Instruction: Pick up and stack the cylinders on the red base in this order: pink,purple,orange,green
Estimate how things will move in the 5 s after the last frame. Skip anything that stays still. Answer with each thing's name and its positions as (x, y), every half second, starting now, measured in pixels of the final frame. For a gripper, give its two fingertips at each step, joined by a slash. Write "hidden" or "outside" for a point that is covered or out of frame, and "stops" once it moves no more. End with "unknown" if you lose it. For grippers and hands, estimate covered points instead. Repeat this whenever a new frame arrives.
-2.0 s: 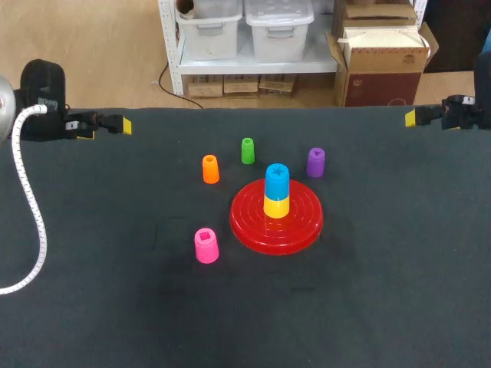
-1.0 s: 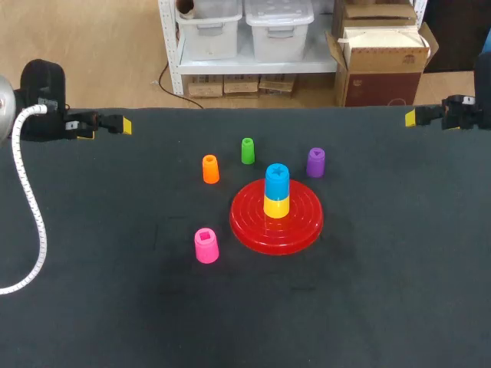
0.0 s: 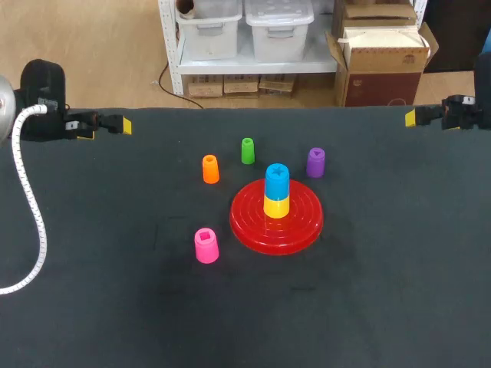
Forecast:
robot's left gripper: (92, 133)/(127, 129) (105, 132)/(139, 140) (109, 141)/(129, 169) (123, 142)/(128, 174) (130, 140)/(135, 168) stops
robot's right gripper: (409, 122)/(443, 124) (409, 122)/(443, 124) (409, 122)/(443, 124) (409, 122)/(443, 124) (409, 122)/(443, 124) (409, 122)/(443, 124) (372, 133)/(406, 128) (263, 190)/(293, 167) (215, 235)/(234, 202) (205, 247)/(226, 214) (200, 254)/(224, 219)

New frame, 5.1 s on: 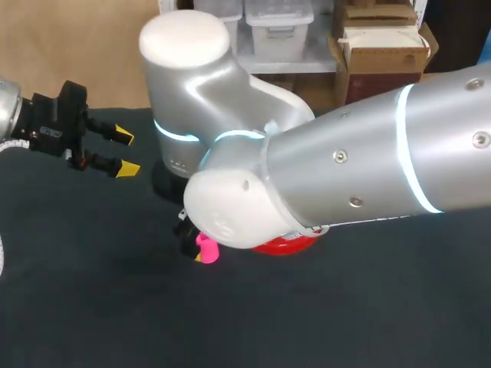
pink cylinder: (206, 245) (206, 245) (206, 245) (206, 245) (206, 245) (210, 239) (229, 205) (259, 170) (285, 148) (283, 153) (284, 160)
robot's right gripper: (198, 256)/(223, 220) (199, 249)/(214, 228) (223, 201)/(223, 201) (210, 235)/(218, 223) (191, 261)/(218, 224) (198, 253)/(217, 228) (210, 226)/(221, 212) (264, 163)/(276, 150) (291, 151)/(303, 139) (282, 151)/(292, 140) (284, 157)/(295, 146)

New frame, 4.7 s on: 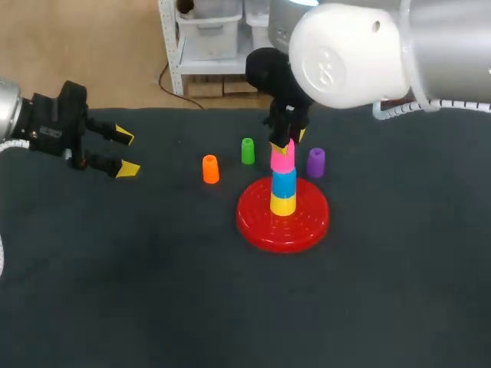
purple cylinder: (316, 163) (316, 163) (316, 163) (316, 163) (316, 163) (316, 163) (316, 163) (316, 163) (316, 163) (318, 162) (316, 131)
robot's right gripper: (282, 152)/(293, 142) (284, 162)/(295, 151) (282, 159)/(293, 148) (281, 159)/(292, 148) (274, 156)/(299, 129) (292, 132)/(322, 108) (299, 133)/(333, 119) (304, 149)/(340, 140) (306, 161)/(341, 149) (311, 158)/(328, 152) (311, 129)/(323, 123)

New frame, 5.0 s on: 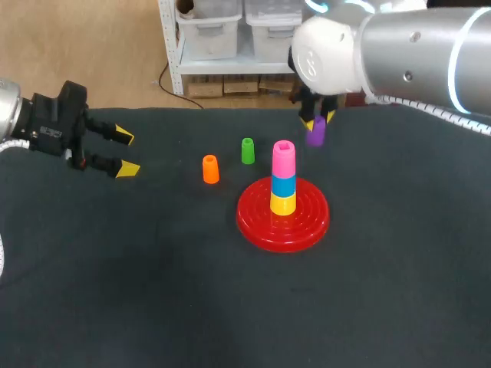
purple cylinder: (316, 131) (303, 134) (291, 138) (284, 140) stops
robot's right gripper: (311, 129)/(323, 123) (291, 101)/(302, 91) (283, 116)/(293, 106) (276, 139)/(286, 128) (282, 137)/(292, 126) (276, 136)/(285, 125) (227, 148)/(245, 115) (212, 177)/(227, 148) (207, 177)/(223, 150) (208, 174)/(223, 147) (210, 170)/(218, 152)

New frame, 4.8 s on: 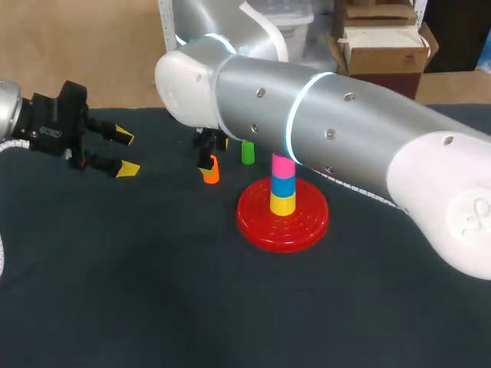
orange cylinder: (210, 169) (210, 148) (221, 115) (256, 92) (283, 103) (284, 105) (285, 108) (288, 111) (290, 112) (286, 115) (286, 118)
robot's right gripper: (209, 174)/(222, 149) (210, 163)/(214, 154) (216, 104)/(221, 96) (256, 74)/(265, 66) (289, 100)/(300, 92) (293, 95)/(303, 85) (285, 102)/(294, 93) (289, 106)/(298, 98) (293, 104)/(300, 95) (287, 109)/(294, 100) (278, 116)/(285, 107)

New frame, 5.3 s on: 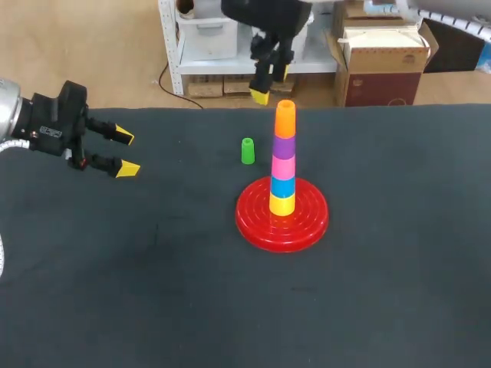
green cylinder: (248, 151) (248, 151) (248, 151) (248, 151) (248, 151) (249, 143) (252, 111) (260, 66) (275, 63) (280, 69) (285, 77)
robot's right gripper: (262, 102)/(277, 81) (239, 138)/(263, 113) (242, 152)/(267, 130) (240, 152)/(263, 131) (240, 150)/(256, 133) (244, 149)/(253, 138) (252, 105)/(257, 97) (255, 52)/(262, 44) (270, 58)/(278, 50) (274, 61)/(283, 52) (281, 71)/(290, 63)

